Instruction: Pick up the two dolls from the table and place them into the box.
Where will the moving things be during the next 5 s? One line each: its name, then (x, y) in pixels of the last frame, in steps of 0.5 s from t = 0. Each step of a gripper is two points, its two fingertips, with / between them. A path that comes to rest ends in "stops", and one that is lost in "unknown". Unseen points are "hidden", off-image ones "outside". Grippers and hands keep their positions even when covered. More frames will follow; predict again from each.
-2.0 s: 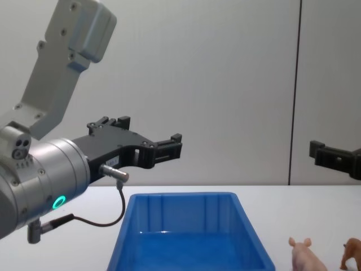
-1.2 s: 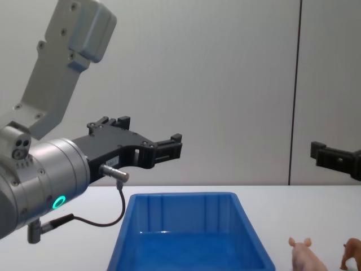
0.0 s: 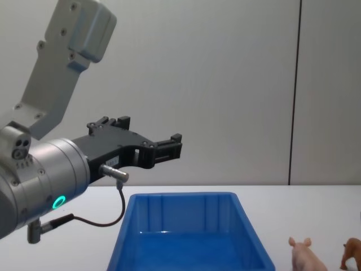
brown toy lion: (358, 256) (358, 256) (358, 256) (354, 246) (342, 197) (288, 151) (231, 178) (199, 240) (182, 264) stops
right gripper: outside (360, 246)/(360, 230) (358, 260)/(360, 247) (356, 250)/(360, 242) (337, 199)/(353, 192) (281, 150)/(301, 144) (225, 153)/(248, 147) (212, 172)/(243, 161) (238, 182)/(275, 167) (277, 204)/(314, 189) (297, 237)/(335, 220)

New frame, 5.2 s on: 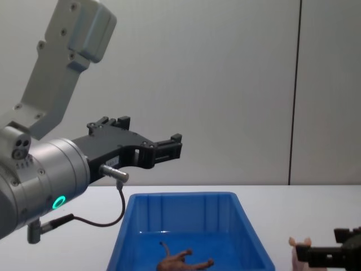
pink toy pig: (307, 260) (307, 260) (306, 260) (301, 221) (270, 198) (223, 183) (207, 223) (202, 255) stops
left gripper: (125, 123)/(177, 141) (125, 123)/(177, 141) (125, 123)/(177, 141) (125, 123)/(177, 141) (125, 123)/(177, 141) (125, 123)/(177, 141) (125, 123)/(177, 141) (125, 123)/(177, 141) (125, 123)/(177, 141) (86, 139)/(141, 157) (36, 159)/(95, 177)
right gripper: (300, 252)/(339, 235) (296, 270)/(332, 258) (298, 270)/(324, 265) (294, 231)/(317, 224) (264, 202)/(284, 195) (217, 181)/(236, 174) (203, 183)/(233, 172) (221, 188)/(258, 173) (262, 189)/(300, 174) (277, 188)/(315, 174) (285, 188)/(324, 173)

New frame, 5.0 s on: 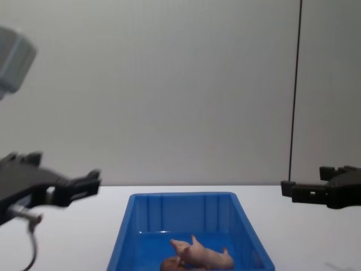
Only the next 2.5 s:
round blue toy: hidden hidden hidden hidden (54, 243) (88, 203)
left gripper: (36, 159)/(95, 177) outside outside outside (39, 238)/(71, 247) (74, 197)/(104, 207)

